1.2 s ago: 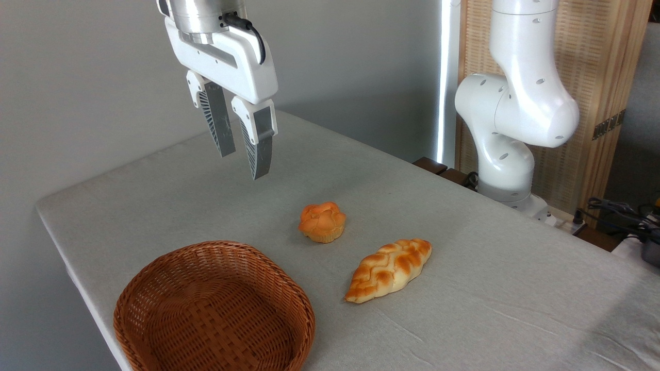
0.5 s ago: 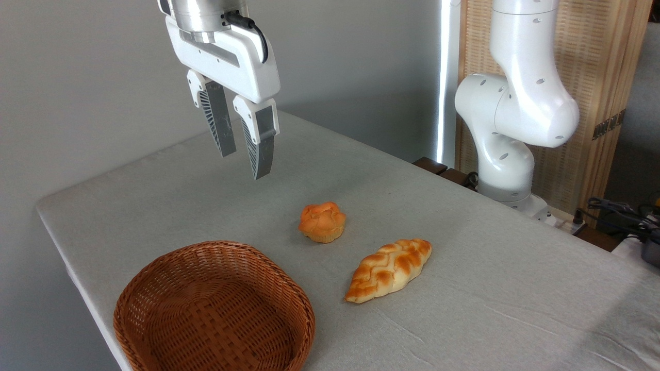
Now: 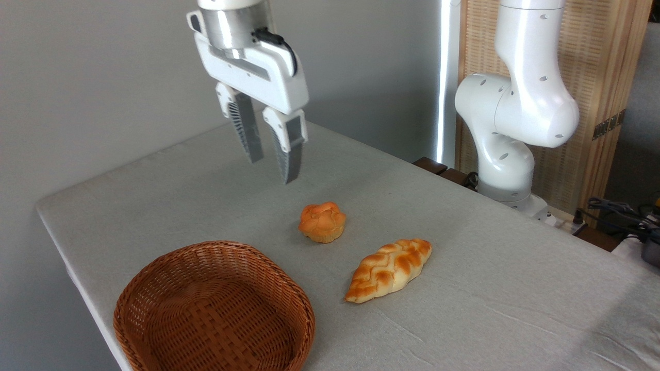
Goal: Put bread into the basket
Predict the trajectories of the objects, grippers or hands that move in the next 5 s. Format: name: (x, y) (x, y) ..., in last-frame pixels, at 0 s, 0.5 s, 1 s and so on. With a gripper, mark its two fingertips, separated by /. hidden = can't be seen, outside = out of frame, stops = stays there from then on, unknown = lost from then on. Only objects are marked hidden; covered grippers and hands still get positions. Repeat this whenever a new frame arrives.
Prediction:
round orange bread bun: (323, 223) (323, 223) (323, 223) (322, 222) (320, 221) (309, 207) (251, 215) (206, 259) (197, 291) (197, 298) (197, 299)
robot gripper: (258, 161)/(292, 181) (299, 179)/(327, 201) (312, 197)/(336, 220) (311, 206)/(333, 228) (310, 213)/(327, 230) (303, 202)/(313, 211) (246, 209)/(255, 217) (202, 254)/(211, 263) (188, 268)/(204, 285) (193, 238)/(217, 261) (209, 198)/(239, 222)

